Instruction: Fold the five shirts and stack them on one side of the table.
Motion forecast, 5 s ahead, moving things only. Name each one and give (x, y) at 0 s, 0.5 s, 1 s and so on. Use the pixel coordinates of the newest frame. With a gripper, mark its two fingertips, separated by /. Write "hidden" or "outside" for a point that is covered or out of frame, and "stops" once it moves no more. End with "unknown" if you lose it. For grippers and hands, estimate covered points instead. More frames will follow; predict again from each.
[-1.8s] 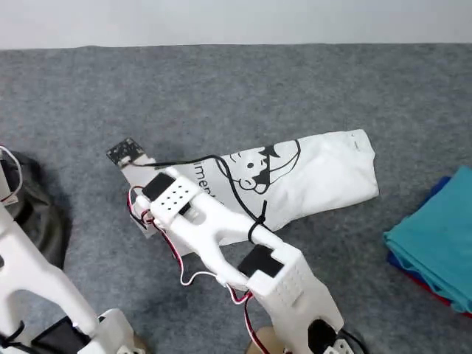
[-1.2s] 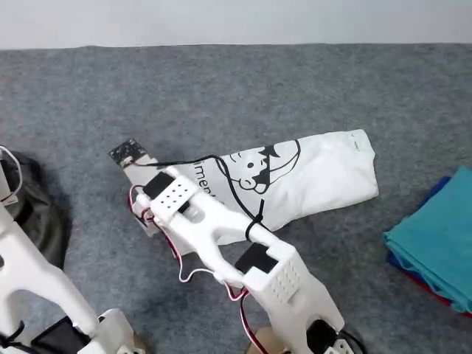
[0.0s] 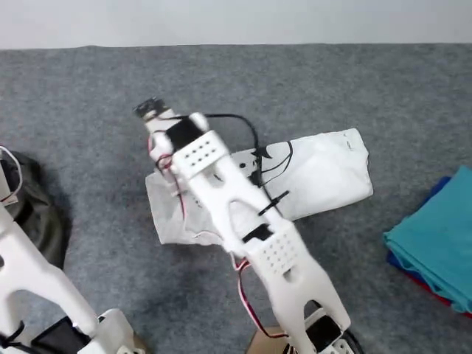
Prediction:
white printed T-shirt: (260, 186) (260, 187) (260, 189) (260, 189) (260, 190) (260, 190) (261, 189) (261, 189) (263, 188) (275, 184) (300, 178)
right gripper: (180, 190)/(187, 184) (171, 195)/(182, 187) (156, 209)/(176, 196) (151, 227)/(168, 212) (149, 234)/(167, 218) (146, 233)/(164, 217) (153, 226)/(171, 211) (164, 219)/(181, 204) (174, 207)/(184, 198) (210, 182)/(216, 178) (272, 159)/(278, 156)

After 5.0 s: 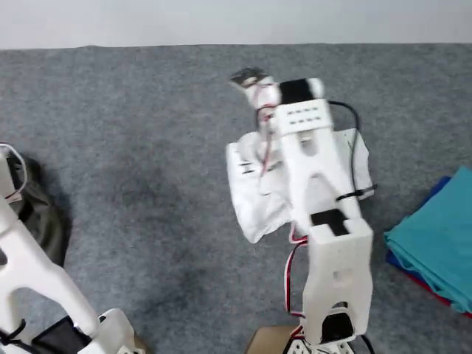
white printed T-shirt: (300, 178) (308, 176) (313, 173) (316, 172) (316, 172) (317, 172) (321, 170) (323, 170) (323, 170) (322, 171) (319, 173)
right gripper: (272, 159)/(278, 156) (328, 156)/(334, 153) (341, 151)/(347, 149) (350, 151)/(358, 148) (345, 154)/(356, 149) (332, 157)/(347, 152) (353, 177)/(367, 173) (361, 168)/(374, 164) (368, 184)/(380, 180) (359, 190)/(373, 186) (318, 190)/(332, 185)

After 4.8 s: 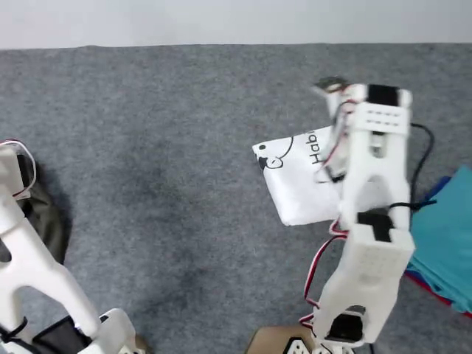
white printed T-shirt: (322, 171) (315, 176) (313, 177) (318, 174) (318, 174) (317, 173) (318, 172) (318, 172) (317, 172) (319, 171) (324, 166)
left gripper: (24, 193)/(18, 195) (24, 193)/(18, 195) (24, 194)/(18, 196) (24, 195)/(18, 196) (24, 195)/(18, 196) (25, 195)/(19, 196) (28, 194)/(22, 195) (34, 191)/(28, 193) stops
right gripper: (334, 178)/(350, 174) (293, 206)/(307, 201) (304, 196)/(319, 191) (333, 196)/(348, 191) (338, 179)/(352, 173) (339, 160)/(354, 154) (337, 146)/(357, 138) (330, 139)/(353, 130) (329, 140)/(352, 131) (336, 139)/(354, 132) (354, 136)/(361, 133)

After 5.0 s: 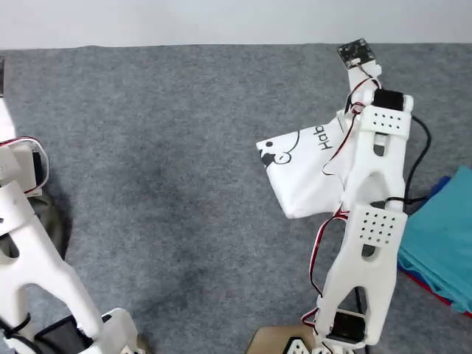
right gripper: (354, 136)/(361, 133) (352, 142)/(362, 139) (351, 148)/(362, 145) (350, 151)/(364, 149) (351, 146)/(369, 143) (345, 148)/(366, 146) (310, 187)/(332, 181) (294, 204)/(317, 198) (308, 191)/(331, 187) (321, 178)/(346, 176) (337, 167)/(362, 168)

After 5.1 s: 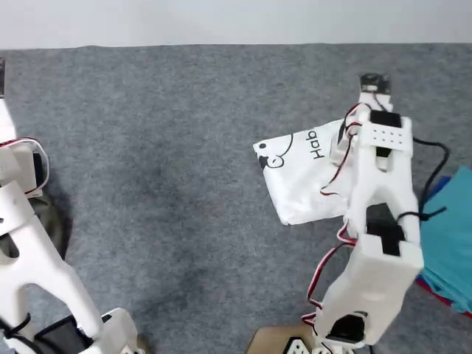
white printed T-shirt: (321, 170) (321, 169) (316, 165) (327, 154) (326, 155) (326, 155) (326, 155) (326, 154) (328, 151) (332, 150) (360, 153)
right gripper: (341, 165)/(365, 166) (334, 177)/(359, 176) (335, 170)/(358, 168) (347, 156)/(368, 145) (341, 144)/(366, 144) (330, 133)/(359, 145) (308, 133)/(343, 157) (315, 146)/(343, 166) (326, 149)/(342, 160) (340, 146)/(347, 151) (373, 143)/(380, 147)

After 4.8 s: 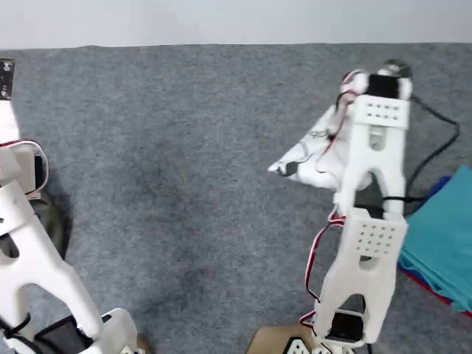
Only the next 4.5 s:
white printed T-shirt: (337, 150) (394, 158) (435, 200) (447, 222) (455, 224) (457, 232) (455, 234) (451, 235) stops
right gripper: (349, 139)/(356, 143) (409, 148)/(415, 153) (453, 194)/(459, 200) (462, 219)/(467, 226) (466, 222)/(471, 232) (465, 231)/(471, 248) (441, 233)/(457, 252) (426, 228)/(448, 248) (443, 216)/(463, 239) (447, 206)/(467, 230)

